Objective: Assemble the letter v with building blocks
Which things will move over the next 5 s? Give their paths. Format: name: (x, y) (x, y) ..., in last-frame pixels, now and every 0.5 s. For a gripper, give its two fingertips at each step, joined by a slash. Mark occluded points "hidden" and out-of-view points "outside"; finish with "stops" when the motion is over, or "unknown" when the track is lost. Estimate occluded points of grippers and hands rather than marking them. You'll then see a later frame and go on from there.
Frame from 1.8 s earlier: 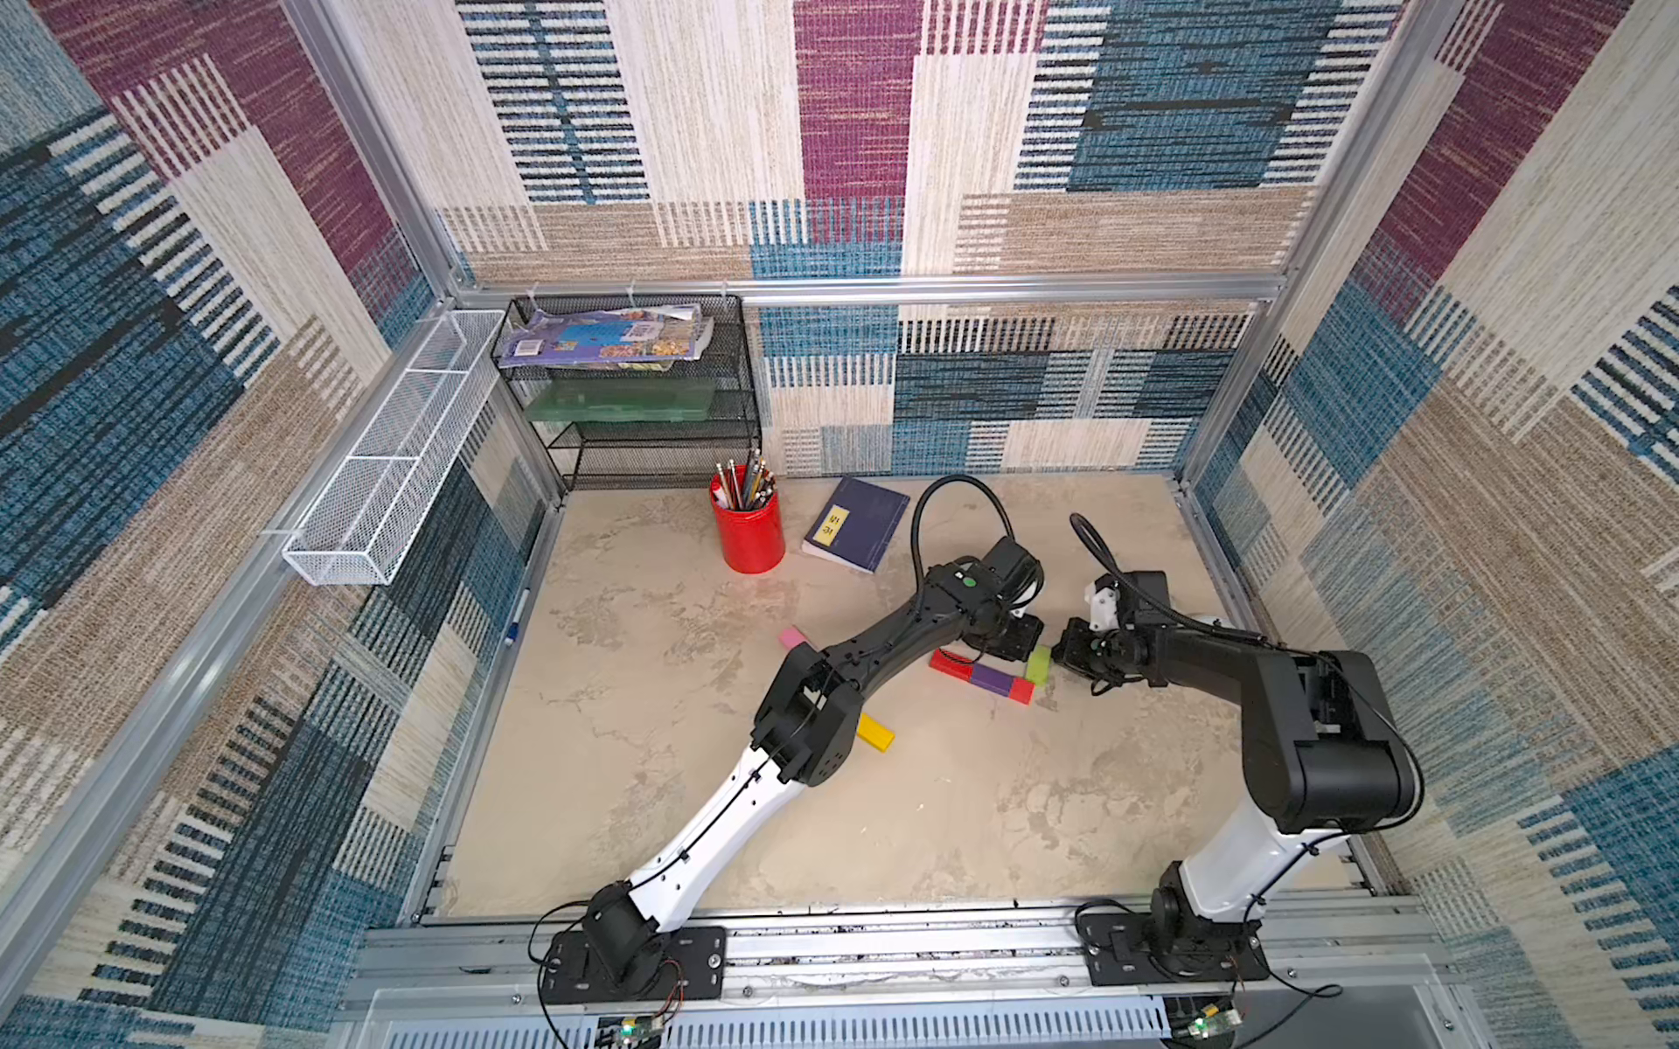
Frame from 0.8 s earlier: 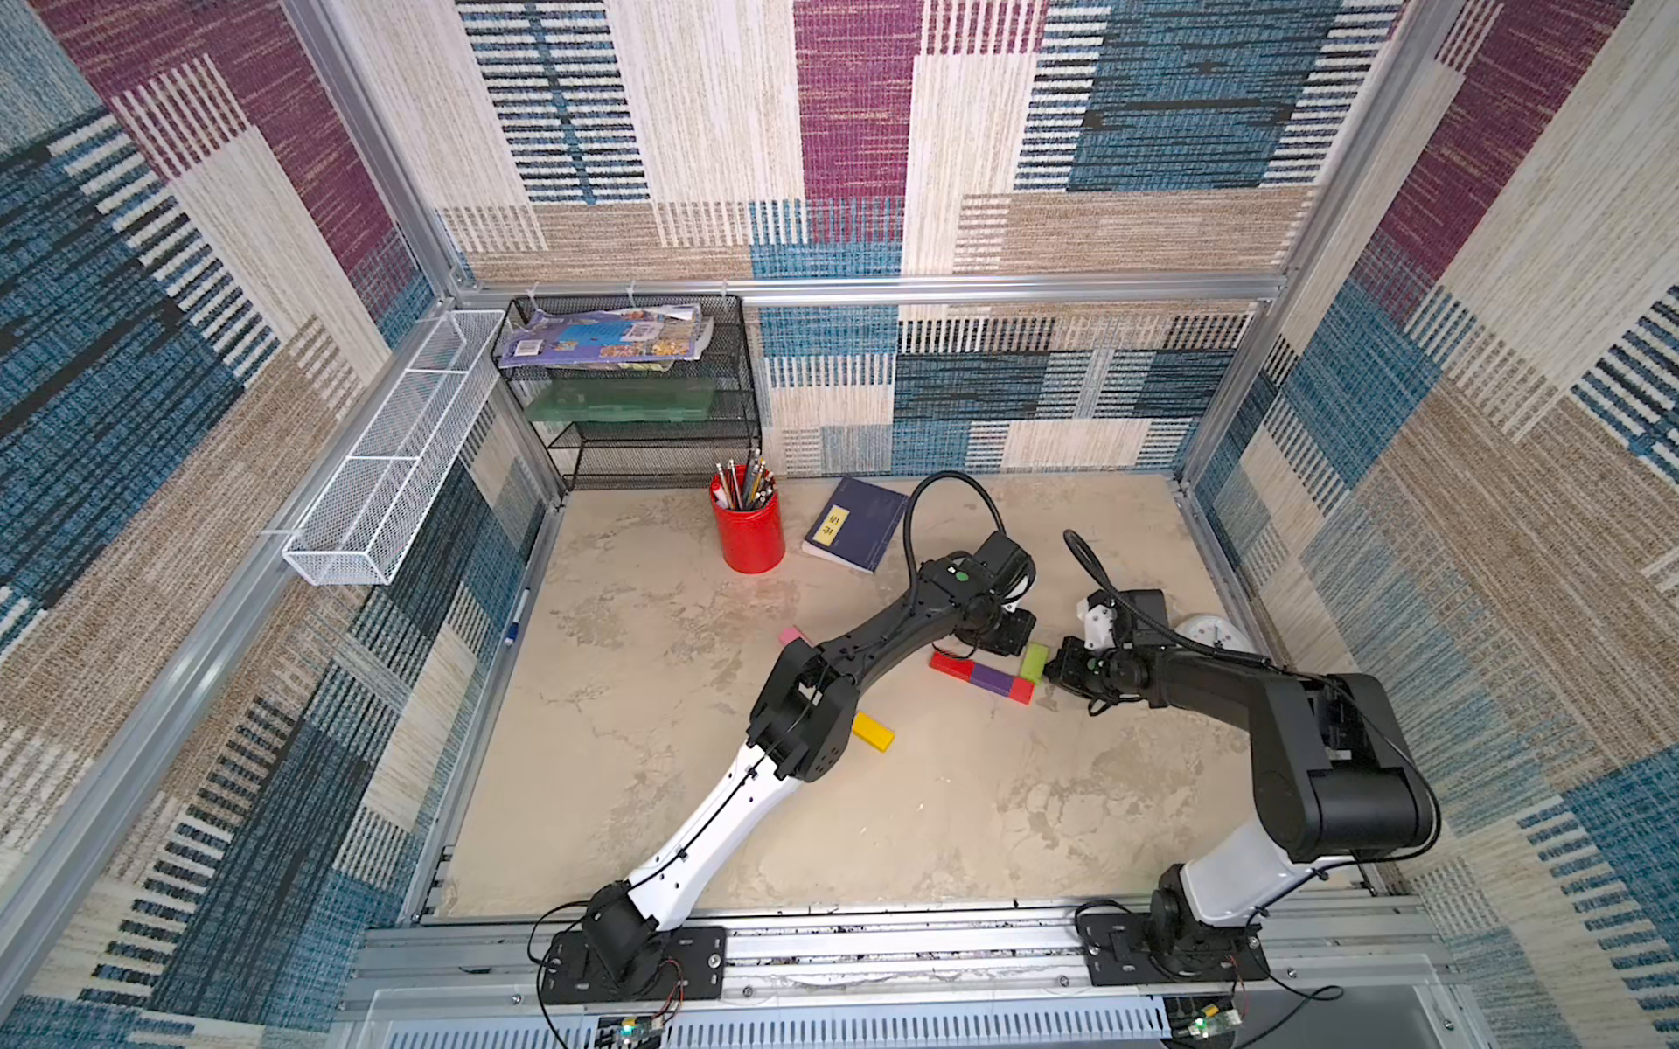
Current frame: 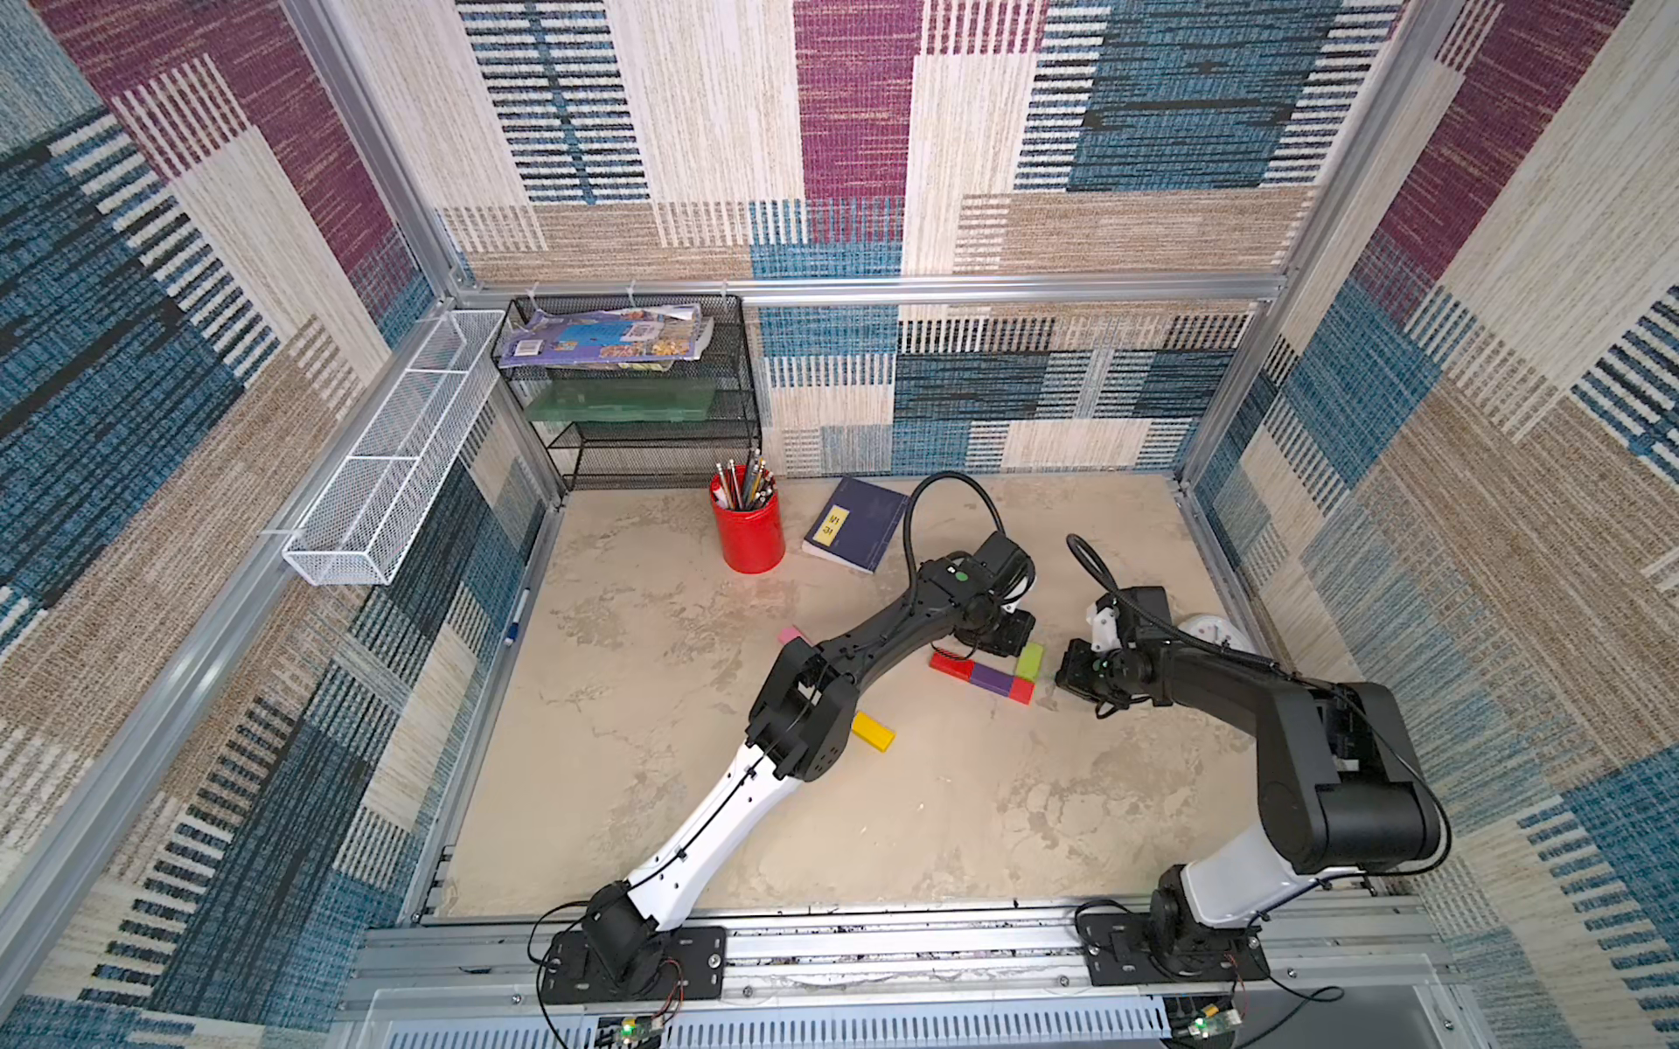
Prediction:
robot's left gripper: (1021, 647)/(1022, 648) (1000, 601)/(1001, 601) (896, 674)/(897, 675) (839, 734)/(840, 735) (846, 746)/(847, 746) (847, 750)/(848, 750) (848, 749)/(850, 750) (809, 742)/(852, 747) (759, 746)/(807, 736) (753, 760)/(796, 744) (751, 762)/(793, 744)
robot's right gripper: (1058, 676)/(1059, 677) (1058, 629)/(1059, 630) (1032, 623)/(1033, 623) (1028, 627)/(1029, 627) (1030, 631)/(1031, 631) (1031, 635)/(1032, 636) (1034, 638)/(1035, 638) (950, 630)/(991, 620) (878, 727)/(918, 693) (856, 744)/(889, 709) (868, 751)/(884, 733)

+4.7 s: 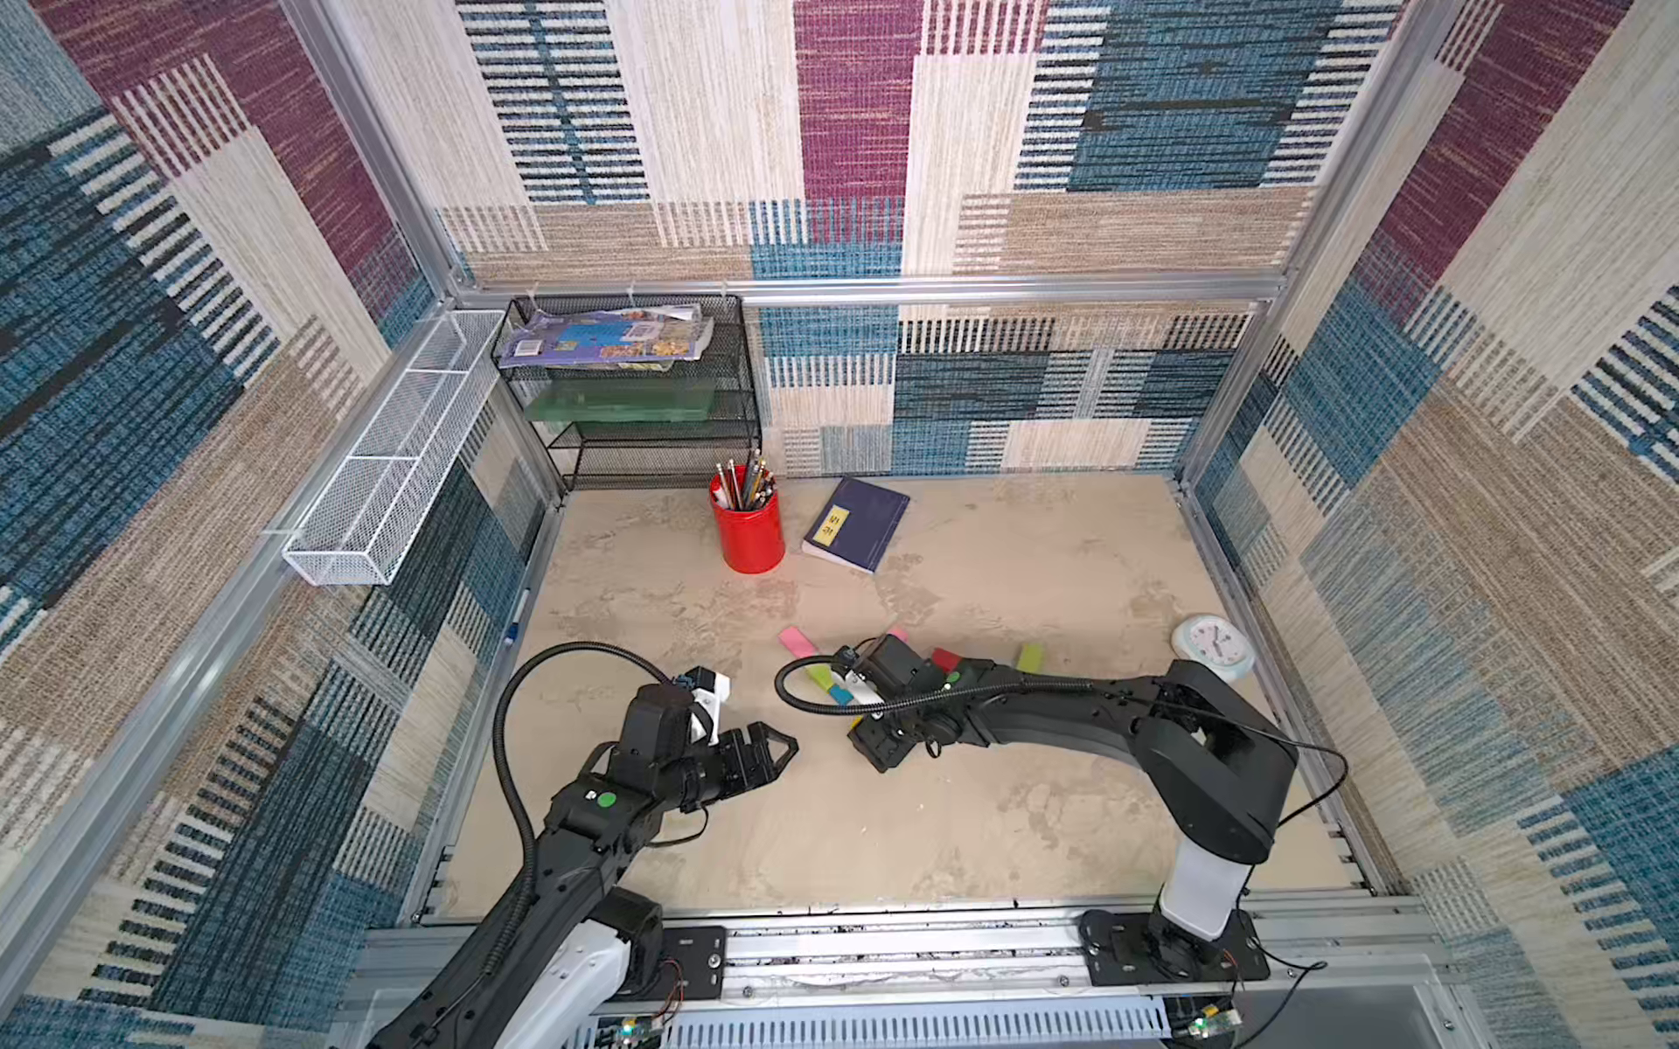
yellow block: hidden hidden (1000, 622) hidden hidden hidden hidden (1041, 619) stops
robot's left gripper: (752, 762)/(795, 745) (751, 762)/(793, 743) (755, 754)/(795, 735) (812, 689)/(855, 682) (891, 642)/(934, 642) (958, 611)/(997, 612) (981, 611)/(1019, 613) (995, 604)/(1020, 605) (1019, 613)/(1022, 613) stops
robot's right gripper: (857, 745)/(888, 712) (873, 755)/(881, 746) (916, 693)/(932, 684) (1040, 627)/(1058, 631) (1051, 627)/(1068, 632) (1037, 631)/(1053, 637) (1025, 622)/(1051, 631) (1055, 606)/(1067, 611) (1060, 632)/(1061, 632) (1048, 625)/(1049, 625) (1047, 625)/(1048, 626)

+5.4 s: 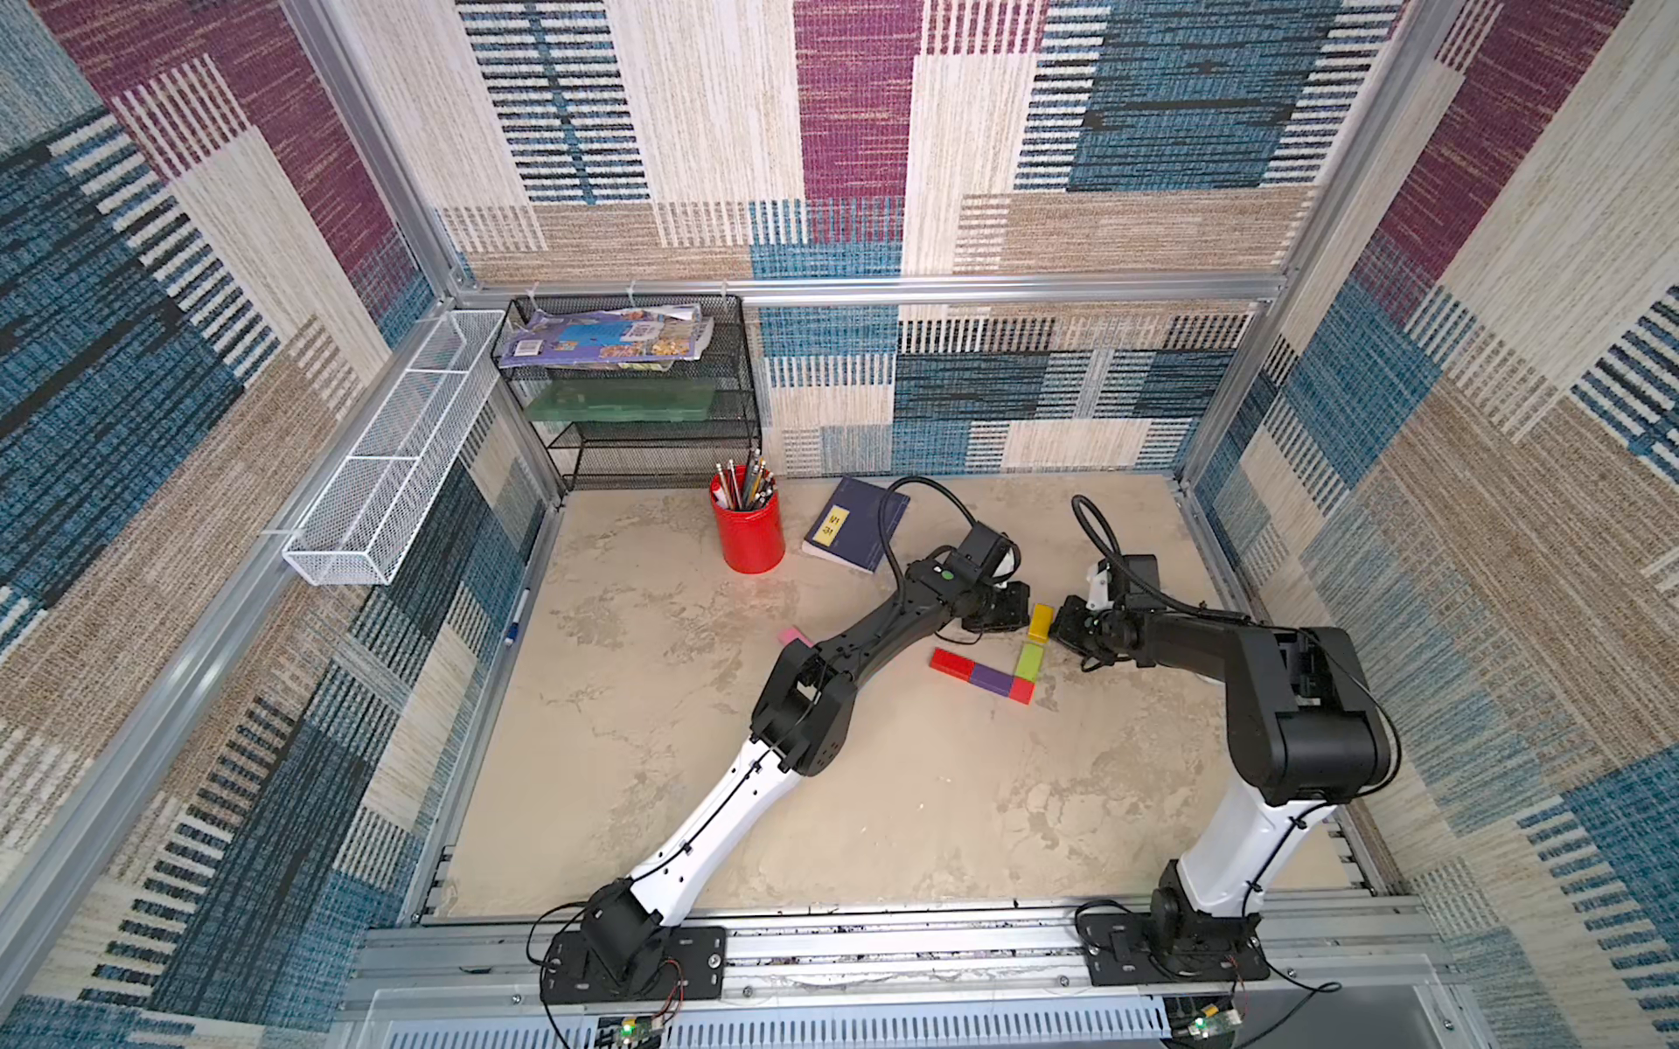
robot's left gripper: (1031, 623)/(1033, 623) (1031, 625)/(1032, 625) (1029, 628)/(1030, 628) (1029, 629)/(1030, 629) (1031, 631)/(1033, 631) (1023, 632)/(1025, 632) (1015, 625)/(1017, 625) (946, 604)/(986, 612) (647, 646)/(716, 633) (585, 681)/(652, 658) (629, 632)/(693, 626)
robot's right gripper: (1051, 630)/(1051, 630) (1049, 632)/(1050, 632) (1047, 639)/(1048, 639) (1048, 639)/(1049, 640) (1051, 642)/(1052, 643) (1047, 642)/(1047, 642) (1052, 646)/(1053, 647) (1082, 596)/(1137, 620) (1127, 611)/(1191, 637) (1121, 598)/(1185, 618) (1104, 597)/(1168, 611)

